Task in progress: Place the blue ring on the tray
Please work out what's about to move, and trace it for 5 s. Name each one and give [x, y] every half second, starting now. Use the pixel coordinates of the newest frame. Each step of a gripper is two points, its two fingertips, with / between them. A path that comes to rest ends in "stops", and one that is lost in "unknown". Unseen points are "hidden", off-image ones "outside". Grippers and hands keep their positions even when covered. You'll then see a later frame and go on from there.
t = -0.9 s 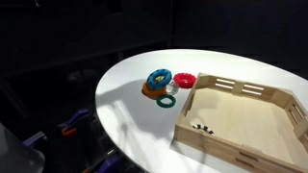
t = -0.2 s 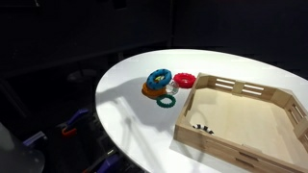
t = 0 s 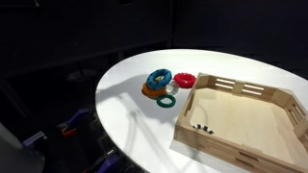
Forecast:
blue ring: [159, 79] [159, 79] [159, 79] [159, 79] [159, 79] [159, 79] [159, 79] [158, 81] [158, 80] [166, 70] [188, 71]
gripper: [126, 5]/[111, 1] [149, 16]/[135, 12] [166, 40]/[152, 34] [166, 44]/[152, 37] [168, 57]/[155, 47] [168, 78]/[156, 67] [168, 90]/[156, 77] [166, 90]/[159, 83] [165, 88]/[162, 83] [173, 79]/[169, 75] [199, 70]/[194, 65]

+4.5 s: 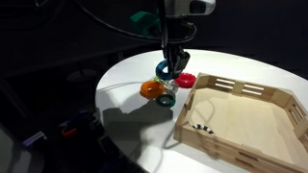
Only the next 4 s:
blue ring: [167, 70] [190, 71] [212, 72] [219, 82] [216, 96] [214, 108] stops
gripper: [175, 78]/[171, 74] [200, 69]/[196, 64] [225, 76]/[221, 70] [231, 100]/[227, 93] [224, 114]/[220, 106] [220, 115]/[213, 100] [221, 91]/[209, 74] [201, 59]/[183, 47] [182, 27]/[159, 20]

